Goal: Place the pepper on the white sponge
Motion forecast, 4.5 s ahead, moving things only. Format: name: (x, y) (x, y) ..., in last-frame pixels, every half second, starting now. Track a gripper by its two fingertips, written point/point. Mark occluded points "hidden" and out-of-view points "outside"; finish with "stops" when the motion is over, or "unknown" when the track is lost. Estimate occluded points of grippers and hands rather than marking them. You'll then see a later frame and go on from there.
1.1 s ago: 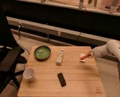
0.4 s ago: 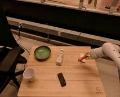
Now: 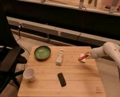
robot's right gripper: (86, 57)/(86, 56) (86, 57)/(86, 56) (85, 59)/(84, 55) (85, 59)/(84, 55) (85, 59)/(84, 55) (85, 59)/(84, 54) (85, 58)/(84, 54) (84, 58)/(84, 54) (84, 58)/(84, 54) (84, 60)/(83, 53)

